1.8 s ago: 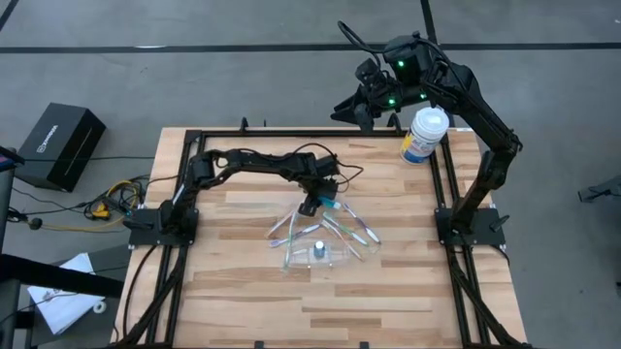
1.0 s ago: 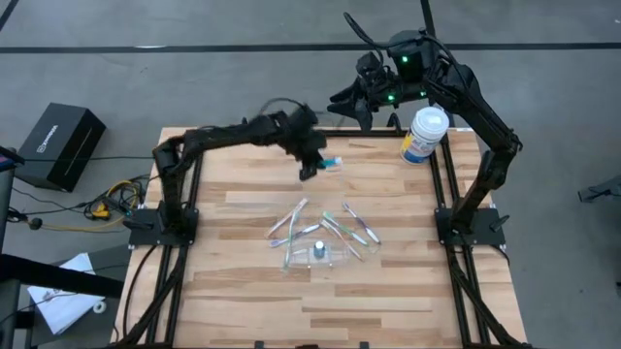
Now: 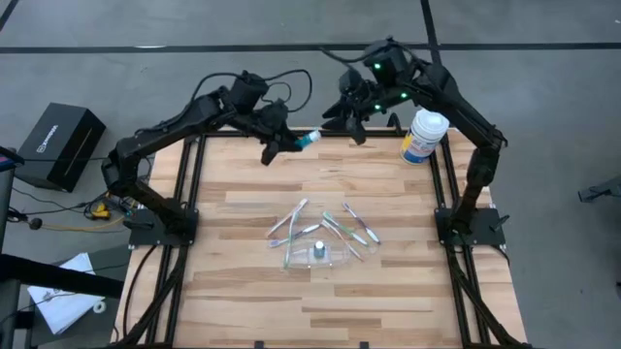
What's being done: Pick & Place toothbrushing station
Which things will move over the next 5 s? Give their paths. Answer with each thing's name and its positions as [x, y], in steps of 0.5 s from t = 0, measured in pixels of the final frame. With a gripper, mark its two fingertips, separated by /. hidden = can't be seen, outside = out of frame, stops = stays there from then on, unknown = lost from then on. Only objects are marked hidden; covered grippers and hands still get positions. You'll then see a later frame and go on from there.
teal toothpaste tube with white cap: [308, 140] [310, 138] [310, 135] [311, 132] [313, 132] [314, 131] stops
robot's left gripper: [301, 145]/[301, 149] [304, 143]/[303, 148] [306, 140]/[306, 144] [307, 138]/[307, 143] [309, 139]/[308, 143] [310, 139]/[309, 143] [310, 138]/[309, 143] [309, 138]/[308, 142] [309, 138]/[308, 142] [309, 138]/[308, 142] [308, 123]/[307, 134]
robot's right gripper: [323, 127]/[323, 118] [322, 137]/[321, 128] [320, 136]/[320, 126] [319, 135]/[318, 125] [318, 134]/[317, 124] [319, 136]/[318, 126] [312, 139]/[312, 131] [318, 132]/[317, 124] [318, 132]/[317, 125] [317, 129]/[317, 125] [319, 124]/[318, 119]

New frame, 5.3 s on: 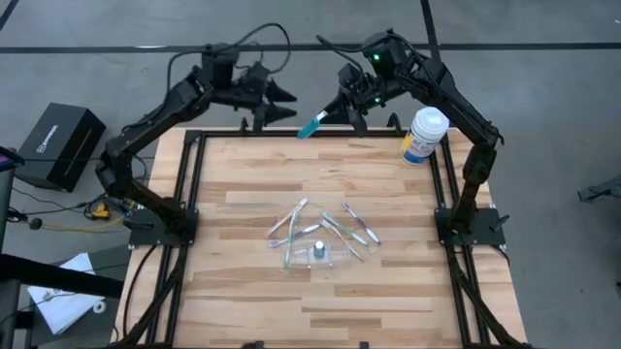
teal toothpaste tube with white cap: [311, 125] [318, 149] [323, 183] [314, 219] [306, 244] [310, 254] [310, 251] [307, 251] stops
robot's left gripper: [297, 102]/[297, 114] [272, 74]/[275, 84] [279, 89]/[281, 96] [282, 94]/[283, 102] [276, 96]/[275, 105] [275, 97]/[274, 106] [275, 97]/[274, 106] [275, 97]/[274, 107] [275, 98]/[274, 107] [275, 98]/[274, 107] [278, 109]/[277, 117]
robot's right gripper: [321, 120]/[320, 115] [325, 140]/[324, 135] [327, 176]/[326, 170] [319, 208]/[320, 202] [301, 252]/[305, 247] [316, 257]/[320, 252] [318, 246]/[322, 241] [312, 250]/[316, 246] stops

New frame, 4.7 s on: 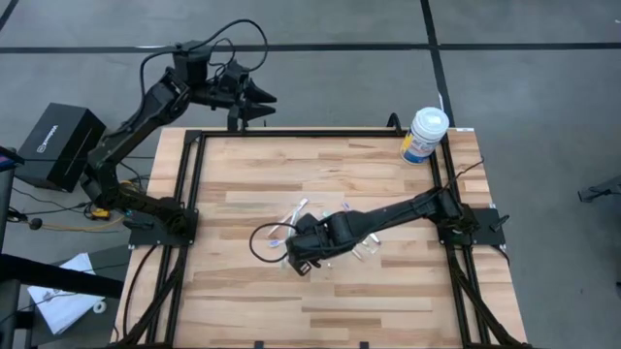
teal toothpaste tube with white cap: [304, 251] [303, 252] [304, 257] [305, 262] stops
robot's left gripper: [276, 101]/[275, 110] [279, 108]/[277, 117] [279, 107]/[277, 116] [279, 106]/[278, 115] [279, 106]/[278, 115] [279, 106]/[278, 115] [279, 105]/[278, 114] [279, 105]/[278, 114] [277, 104]/[275, 114] [285, 120]/[285, 129] [289, 115]/[290, 121]
robot's right gripper: [309, 248]/[314, 244] [307, 249]/[312, 245] [307, 252]/[311, 248] [308, 260]/[312, 257] [306, 262]/[310, 258] [304, 263]/[311, 257] [300, 265]/[310, 257] [300, 250]/[310, 243] [298, 177]/[308, 169] [313, 130]/[319, 121] [320, 138]/[324, 129]

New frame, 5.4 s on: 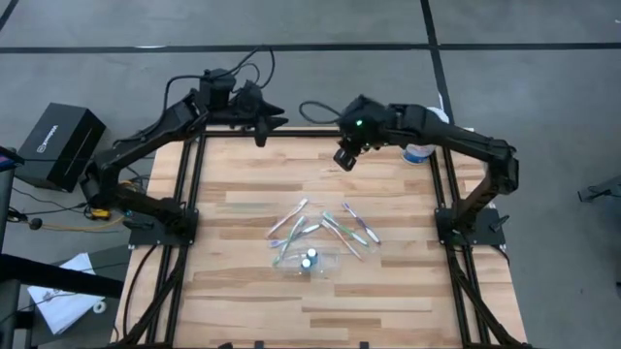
purple and white toothbrush: [362, 224] [362, 224] [362, 224] [363, 224] [360, 218] [348, 186] [335, 155] [327, 149] [328, 181] [328, 210] [328, 227]
robot's left gripper: [284, 111]/[287, 119] [287, 137]/[290, 143] [281, 154]/[284, 159] [281, 153]/[284, 158] [281, 154]/[285, 159] [282, 155]/[285, 160] [283, 150]/[286, 155] [272, 105]/[270, 112] [269, 143]/[268, 152] [284, 222]/[283, 228] [281, 230]/[280, 234]
robot's right gripper: [338, 143]/[343, 136] [347, 187]/[352, 182] [346, 200]/[353, 194] [347, 208]/[353, 204] [341, 217]/[347, 213] [335, 204]/[335, 203] [317, 145]/[317, 145] [345, 113]/[345, 113] [347, 153]/[347, 153] [333, 189]/[333, 189] [333, 213]/[333, 213]

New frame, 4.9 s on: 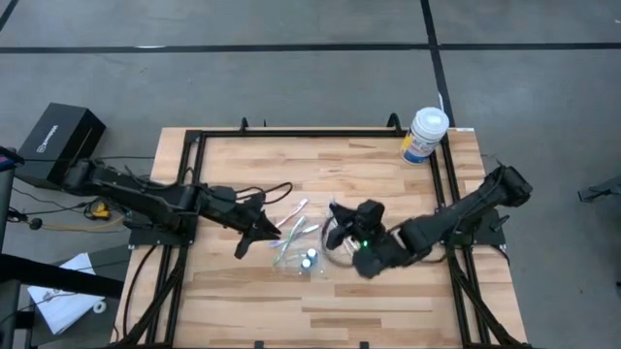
purple and white toothbrush: [326, 226] [334, 231] [337, 236] [332, 243] [330, 247] [328, 249] [327, 255] [325, 258] [324, 258] [325, 251] [325, 251]
robot's left gripper: [281, 233]/[280, 237] [281, 215]/[280, 222] [281, 214]/[281, 221] [282, 207]/[281, 214] [282, 204]/[282, 211] [281, 195]/[282, 202] [281, 191]/[281, 197] [281, 193]/[281, 199] [280, 193]/[281, 199] [282, 176]/[282, 181] [280, 168]/[281, 173]
robot's right gripper: [332, 206]/[332, 206] [339, 222]/[339, 222] [343, 215]/[343, 215] [337, 223]/[337, 223] [331, 230]/[334, 229] [324, 238]/[329, 236] [321, 252]/[326, 249] [317, 255]/[329, 248] [316, 257]/[327, 250] [328, 198]/[341, 190] [357, 177]/[371, 168]

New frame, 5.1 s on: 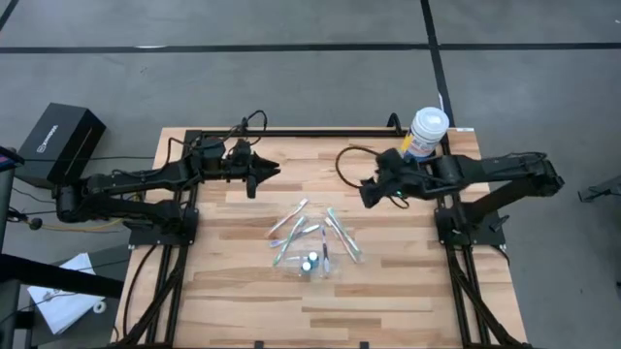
green and white toothbrush: [344, 233] [344, 233] [344, 233] [344, 233] [344, 233] [342, 218] [336, 180] [344, 171] [372, 203] [361, 230] [336, 250]
robot's left gripper: [279, 165]/[281, 170] [282, 165]/[284, 169] [286, 171]/[288, 174] [287, 173]/[289, 177] [286, 172]/[288, 175] [286, 172]/[288, 175] [286, 172]/[288, 176] [287, 171]/[289, 175] [288, 172]/[291, 176] [290, 182]/[291, 186] [291, 186]/[292, 190]
robot's right gripper: [361, 182]/[374, 173] [340, 197]/[349, 187] [326, 214]/[333, 209] [326, 211]/[334, 207] [327, 214]/[334, 211] [329, 212]/[329, 211] [320, 187]/[320, 187] [337, 127]/[337, 127] [381, 172]/[381, 172] [360, 218]/[360, 218] [334, 238]/[334, 238]

